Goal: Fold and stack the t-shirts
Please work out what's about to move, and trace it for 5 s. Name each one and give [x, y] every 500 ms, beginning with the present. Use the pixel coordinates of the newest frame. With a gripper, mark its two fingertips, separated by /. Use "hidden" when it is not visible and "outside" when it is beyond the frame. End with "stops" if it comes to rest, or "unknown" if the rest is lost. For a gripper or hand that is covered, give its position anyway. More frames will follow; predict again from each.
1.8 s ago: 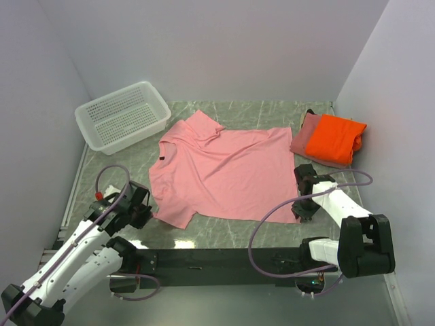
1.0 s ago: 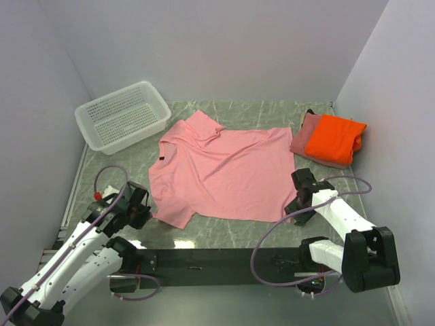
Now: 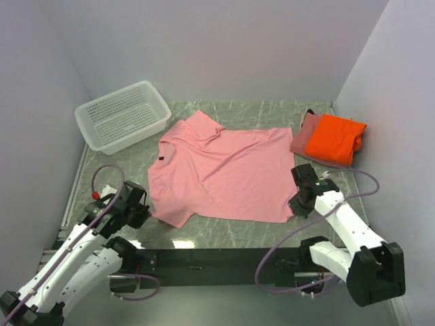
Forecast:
pink t-shirt: [219, 173] [220, 173] [220, 177] [220, 177] [220, 177] [221, 172] [221, 166] stops
robot's left gripper: [149, 214]/[149, 214] [148, 213]/[148, 213] [144, 218]/[144, 218] [154, 211]/[154, 211] [174, 173]/[174, 173] [169, 152]/[169, 152] [167, 142]/[167, 142] [162, 141]/[162, 141] [160, 145]/[160, 145] [151, 148]/[172, 140] [155, 170]/[176, 162]
robot's right gripper: [295, 212]/[295, 212] [304, 214]/[304, 214] [302, 222]/[302, 222] [300, 222]/[300, 222] [293, 206]/[293, 206] [294, 186]/[294, 186] [295, 178]/[295, 178] [297, 178]/[297, 178] [299, 177]/[299, 177] [295, 174]/[305, 179] [289, 178]/[299, 184]

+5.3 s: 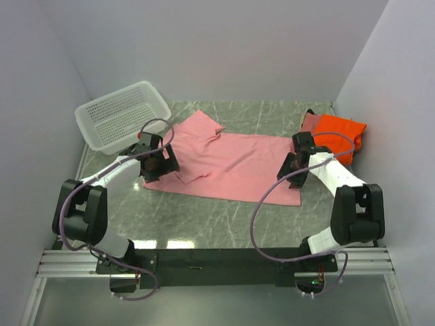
pink t-shirt: [222, 164] [222, 164] [220, 166] [219, 172] [218, 175] stops
robot's left gripper: [159, 178]/[179, 170] [158, 186]/[177, 178] [155, 194]/[173, 184] [149, 199]/[168, 188] [161, 191]/[180, 184] [168, 189]/[180, 184] [174, 189]/[177, 187] [178, 178]/[179, 178] [185, 171]/[185, 171] [184, 165]/[194, 164] [178, 165]/[196, 163]
robot's right gripper: [279, 181]/[289, 187] [278, 190]/[287, 195] [278, 195]/[288, 199] [277, 206]/[287, 210] [275, 205]/[285, 209] [271, 200]/[281, 204] [271, 200]/[281, 205] [270, 200]/[280, 205] [269, 203]/[279, 207] [267, 205]/[277, 209] [263, 208]/[273, 211]

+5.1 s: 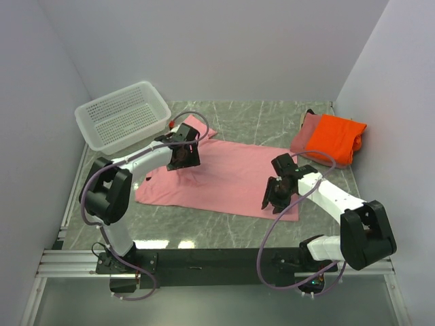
robot's left gripper: [177, 168]/[195, 165] [186, 174]/[204, 170] [203, 163]/[220, 157] [188, 164]/[205, 157] [158, 174]/[175, 163] [158, 178]/[175, 167] [158, 179]/[175, 167] [157, 180]/[173, 168] [153, 183]/[168, 169] [152, 183]/[168, 169] [153, 167]/[169, 153]
robot's right gripper: [262, 208]/[272, 212] [261, 209]/[270, 213] [260, 210]/[270, 213] [259, 210]/[269, 213] [239, 181]/[246, 183] [203, 173]/[209, 174] [197, 173]/[203, 173] [201, 173]/[201, 173] [202, 172]/[202, 172] [203, 171]/[203, 171] [215, 167]/[222, 168]

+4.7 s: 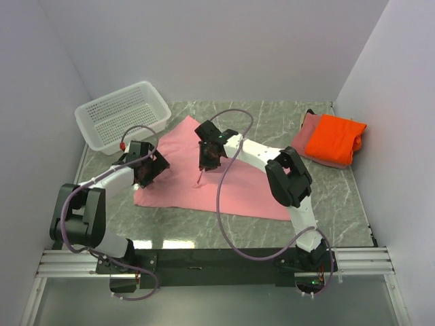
pink t-shirt: [217, 175] [217, 175] [217, 175] [215, 179] [208, 191] [204, 198] stops
robot's left gripper: [152, 180]/[168, 166] [158, 167]/[175, 155] [169, 176]/[185, 166] [166, 182]/[182, 170] [158, 198]/[175, 185] [157, 205]/[174, 192] [156, 206]/[173, 193] [156, 196]/[174, 184] [173, 157]/[193, 148] [179, 147]/[199, 141] [173, 141]/[192, 134]
robot's right gripper: [201, 169]/[205, 169] [226, 176]/[234, 177] [234, 188]/[242, 189] [233, 195]/[240, 196] [222, 208]/[230, 209] [220, 217]/[228, 218] [222, 216]/[232, 218] [236, 206]/[247, 208] [250, 176]/[259, 179] [251, 167]/[260, 169] [253, 165]/[261, 168]

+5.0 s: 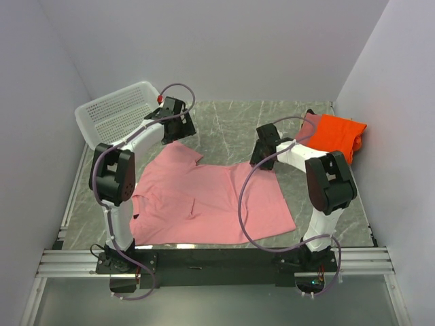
robot's left gripper: [173, 141]/[192, 134] [172, 144]/[192, 137] [171, 140]/[184, 137] [173, 142]/[180, 140] [175, 141]/[175, 141] [174, 141]/[174, 141] [173, 140]/[173, 140] [165, 133]/[165, 133] [162, 134]/[162, 134] [152, 157]/[152, 157] [144, 180]/[144, 180]
robot's right gripper: [253, 165]/[261, 168] [258, 173]/[266, 177] [261, 176]/[269, 179] [265, 160]/[273, 165] [277, 163]/[285, 167] [274, 164]/[283, 168] [276, 166]/[280, 168] [281, 163]/[281, 163] [285, 158]/[285, 158] [287, 177]/[287, 177] [291, 184]/[291, 184]

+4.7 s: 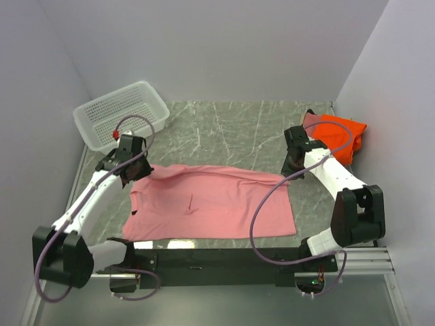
pink t-shirt: [209, 204] [209, 208] [209, 211] [209, 211] [209, 211] [209, 211] [212, 210] [215, 208] stops
robot's left gripper: [148, 171]/[148, 171] [142, 185]/[142, 185] [138, 195]/[138, 195] [128, 207]/[138, 199] [145, 184]/[156, 175] [146, 185]/[158, 175] [151, 182]/[163, 173] [144, 176]/[153, 169] [150, 178]/[151, 177] [145, 182]/[145, 182] [141, 191]/[143, 190]
robot's right gripper: [289, 178]/[289, 178] [293, 189]/[293, 189] [294, 198]/[294, 198] [288, 204]/[297, 205] [273, 193]/[282, 195] [260, 194]/[267, 196] [265, 188]/[271, 190] [268, 187]/[274, 190] [269, 187]/[275, 190] stops

